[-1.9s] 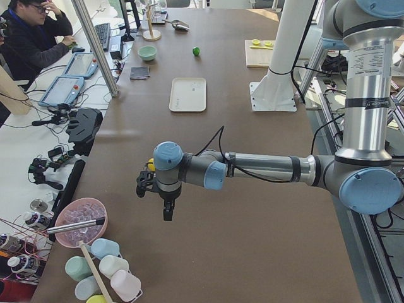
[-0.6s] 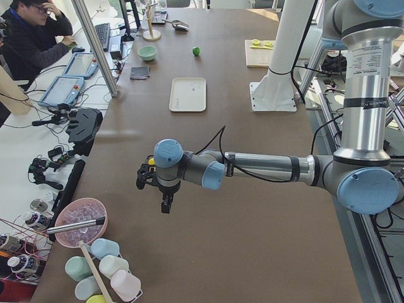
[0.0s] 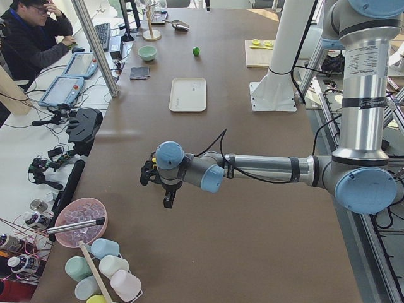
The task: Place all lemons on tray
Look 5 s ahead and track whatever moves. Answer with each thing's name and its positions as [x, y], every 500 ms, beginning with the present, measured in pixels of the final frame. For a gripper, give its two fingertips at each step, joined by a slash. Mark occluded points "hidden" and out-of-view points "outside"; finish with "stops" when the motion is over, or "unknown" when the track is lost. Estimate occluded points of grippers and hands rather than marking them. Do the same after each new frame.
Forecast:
yellow lemon: [157, 165] [157, 165] [157, 165] [157, 165] [157, 162] [158, 157] [158, 151] [164, 138] [173, 120] [182, 103] [186, 92]
robot's left gripper: [170, 202]/[176, 182] [160, 177]/[168, 160] [155, 167]/[163, 151] [154, 170]/[163, 156] [154, 174]/[163, 160] [154, 172]/[162, 159] [157, 165]/[162, 155] [166, 134]/[168, 124] [180, 110]/[179, 101] [187, 102]/[186, 92] [183, 107]/[181, 94]
robot's right gripper: [207, 13]/[206, 8] [201, 23]/[200, 18] [200, 30]/[199, 24] [200, 31]/[199, 25] [200, 31]/[199, 25] [200, 31]/[199, 25] [200, 30]/[199, 25] [200, 30]/[199, 24] [198, 30]/[197, 25] [196, 36]/[196, 31] [197, 43]/[197, 36]

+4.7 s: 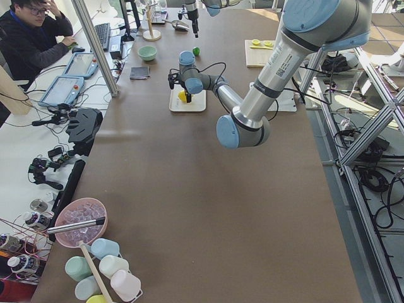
yellow lemon: [185, 96] [186, 90] [187, 83] [187, 80] stops
green lime: [196, 51] [196, 51] [196, 51] [196, 51] [196, 51] [196, 51] [196, 51] [192, 54] [189, 57] [192, 65] [196, 77]
robot's left gripper: [188, 103]/[186, 91] [175, 113]/[175, 101] [158, 133]/[161, 120] [156, 137]/[160, 124] stops
robot's right gripper: [196, 39]/[197, 33] [197, 44]/[198, 38] [194, 46]/[200, 38] [191, 48]/[200, 42] [188, 51]/[198, 46] [189, 52]/[199, 48] [191, 55]/[200, 51] [188, 59]/[195, 56] [185, 61]/[192, 58] [193, 71]/[197, 67] [194, 81]/[198, 77]

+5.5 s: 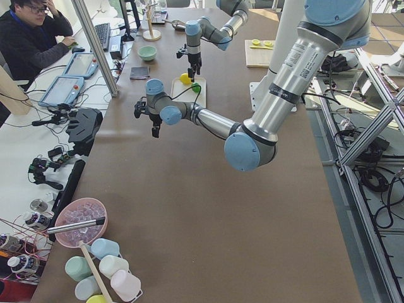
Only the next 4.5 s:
robot's left gripper: [157, 138]/[160, 124] [155, 140]/[158, 127] [149, 165]/[155, 150] [158, 208]/[164, 189] [177, 229]/[178, 207] [182, 203]/[181, 182] [180, 203]/[181, 182] [177, 204]/[179, 183] [172, 201]/[175, 180] [172, 203]/[174, 182]
robot's right gripper: [192, 83]/[197, 77] [187, 77]/[193, 70] [183, 63]/[188, 56] [186, 40]/[188, 34] [198, 25]/[197, 19] [202, 12]/[201, 6] [205, 4]/outside stops

